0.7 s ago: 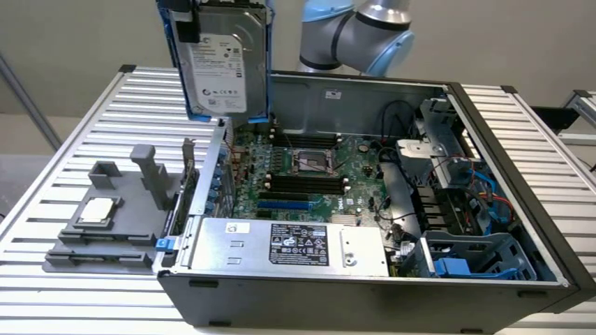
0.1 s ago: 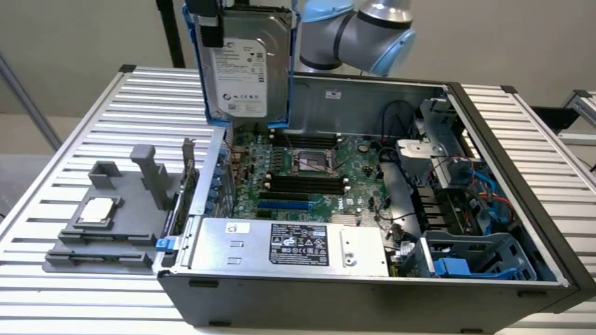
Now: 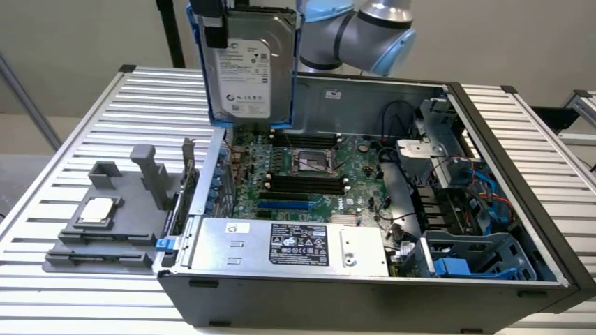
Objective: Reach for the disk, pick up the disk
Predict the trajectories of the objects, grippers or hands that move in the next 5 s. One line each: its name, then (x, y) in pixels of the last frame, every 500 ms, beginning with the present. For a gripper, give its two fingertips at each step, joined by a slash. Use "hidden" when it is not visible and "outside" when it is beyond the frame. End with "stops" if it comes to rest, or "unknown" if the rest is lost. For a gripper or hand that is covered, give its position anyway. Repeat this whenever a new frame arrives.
hard drive in blue caddy: (249, 68) (267, 72) (285, 77) (303, 83) (322, 90) (341, 96) (365, 102) (388, 108) (412, 115) (436, 121) (461, 127)
gripper: (245, 14)/(249, 28) (267, 20)/(272, 34) (285, 27)/(291, 41) (303, 34)/(310, 49) (324, 40)/(332, 55) (347, 45)/(355, 60) (369, 50)/(378, 66) (392, 56)/(402, 71) (415, 61)/(425, 76) (437, 66)/(448, 82) (460, 71)/(472, 87)

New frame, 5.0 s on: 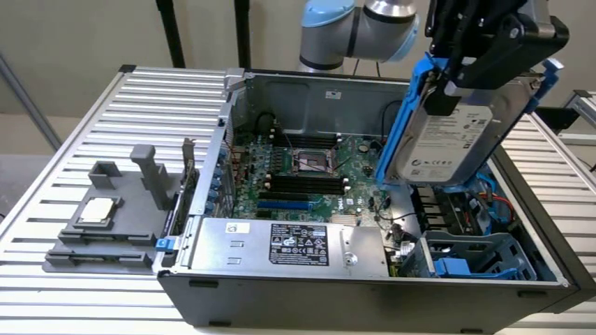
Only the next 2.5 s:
hard drive in blue caddy: (461, 127) (482, 135) (501, 142) (519, 149) (531, 157) (544, 165)
gripper: (460, 71)/(472, 87) (482, 76)/(494, 92) (503, 79)/(517, 96) (520, 84)/(534, 101) (536, 89)/(551, 106) (547, 98)/(562, 115)

